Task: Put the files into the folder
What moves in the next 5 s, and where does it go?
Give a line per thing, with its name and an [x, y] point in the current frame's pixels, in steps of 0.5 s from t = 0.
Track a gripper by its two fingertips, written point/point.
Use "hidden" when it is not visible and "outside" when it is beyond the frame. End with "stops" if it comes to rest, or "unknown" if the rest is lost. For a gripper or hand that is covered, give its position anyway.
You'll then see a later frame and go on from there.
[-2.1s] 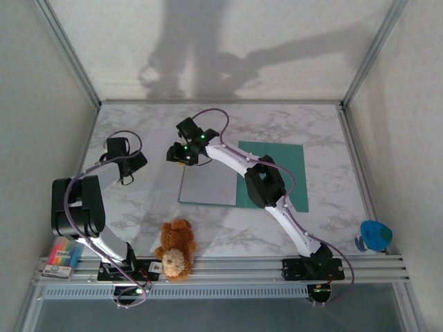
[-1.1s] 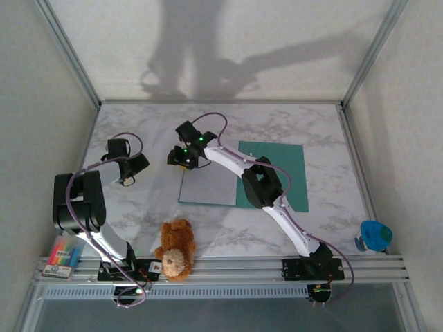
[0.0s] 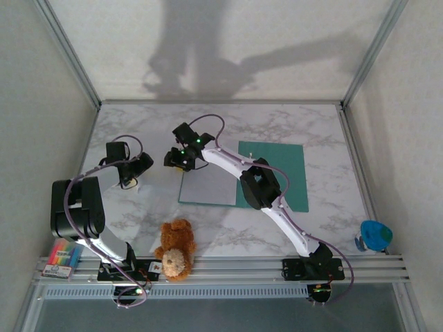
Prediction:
white paper sheet: [160, 160] [161, 160] [162, 160] [164, 159] [168, 158] [171, 158] [172, 159] [174, 158] [176, 157] [178, 157] [180, 157]
robot's left gripper: [133, 175]/[148, 162] [136, 176]/[149, 164] [137, 175]/[148, 164] [140, 173]/[149, 164] [143, 169]/[149, 162] [144, 171]/[150, 164] [148, 170]/[152, 165] [151, 169]/[155, 164] [156, 171]/[160, 166] [157, 175]/[163, 167] [159, 174]/[166, 166]
robot's right gripper: [167, 166]/[176, 169] [164, 169]/[173, 171] [163, 169]/[173, 172] [158, 154]/[169, 157] [170, 158]/[182, 161] [178, 154]/[189, 158] [183, 154]/[194, 160] [188, 152]/[198, 159] [186, 160]/[195, 166] [184, 162]/[193, 169] [180, 165]/[190, 171]

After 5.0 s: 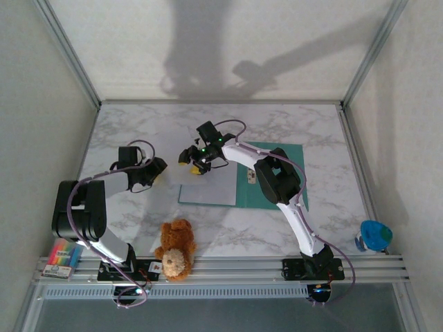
white paper sheet: [180, 157] [183, 157] [186, 156] [189, 156] [190, 156] [187, 156] [184, 155] [182, 155] [180, 155] [177, 154] [175, 153]
robot's left gripper: [159, 174]/[165, 166] [163, 174]/[170, 165] [160, 172]/[169, 163] stops
robot's right gripper: [180, 165]/[190, 171] [178, 164]/[188, 170] [179, 155]/[189, 159] [199, 149]/[210, 151] [202, 154]/[214, 155] [198, 154]/[209, 156] [194, 156]/[204, 159] [190, 155]/[199, 158] [187, 152]/[195, 156] [185, 155]/[192, 159] [184, 157]/[189, 159]

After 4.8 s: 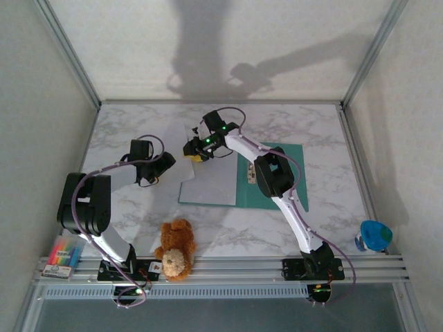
white paper sheet: [175, 154] [174, 153] [173, 153] [174, 152] [173, 151] [173, 149] [183, 128] [217, 111] [264, 136] [276, 163] [271, 177]
robot's left gripper: [160, 173]/[172, 162] [160, 173]/[172, 162] [159, 174]/[172, 165] [160, 174]/[173, 165] [161, 173]/[174, 165] [159, 175]/[174, 165] [153, 159]/[169, 147] [176, 155]/[193, 146] [212, 156]/[228, 150] [227, 167]/[243, 162] [228, 167]/[243, 162]
robot's right gripper: [184, 157]/[190, 159] [183, 157]/[188, 159] [181, 158]/[186, 160] [180, 159]/[184, 161] [177, 160]/[181, 161] [181, 160]/[181, 160] [190, 134]/[190, 134] [240, 129]/[240, 129] [291, 156]/[291, 156] [283, 169]/[283, 169] [273, 172]/[273, 172]

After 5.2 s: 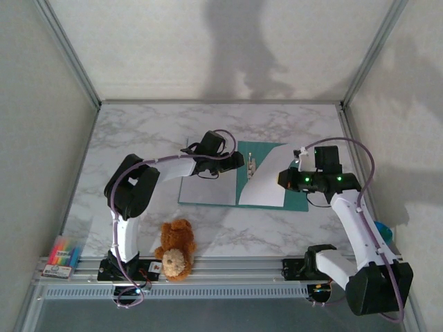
white paper sheet: [270, 178] [273, 181] [274, 176] [270, 176] [270, 171] [247, 161] [249, 170] [256, 177] [260, 180] stops
open green folder: [244, 174] [243, 174] [243, 174] [233, 176] [228, 176] stops
robot's left gripper: [227, 168]/[242, 163] [219, 173]/[235, 168] [207, 185]/[223, 180] [191, 188]/[207, 181] [187, 187]/[202, 180] stops
robot's right gripper: [277, 180]/[277, 180] [282, 184]/[282, 184] [282, 187]/[282, 187] [281, 186]/[281, 186] [271, 171]/[271, 171] [254, 149]/[254, 149] [259, 179]/[259, 179] [271, 190]/[271, 190] [276, 193]/[276, 193] stops

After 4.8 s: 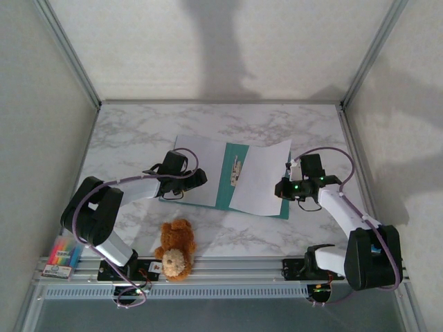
white paper sheet: [261, 179] [260, 178] [258, 176] [256, 176] [255, 173] [254, 174] stops
robot's right gripper: [276, 192]/[276, 192] [274, 191]/[274, 191] [274, 188]/[274, 188] [270, 189]/[270, 189] stops

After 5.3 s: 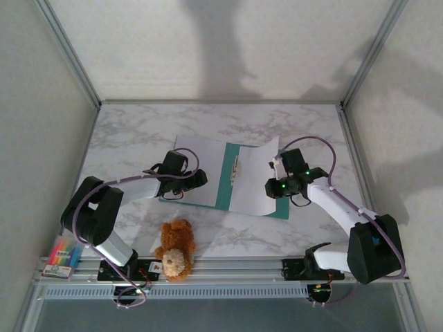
robot's right gripper: [268, 190]/[273, 190] [269, 189]/[279, 188] [268, 189]/[279, 189] [265, 191]/[280, 191] [268, 182]/[291, 184] [265, 172]/[285, 176] [258, 169]/[277, 174] [255, 169]/[274, 174] [256, 171]/[275, 175] [257, 168]/[276, 172] [256, 153]/[277, 158]

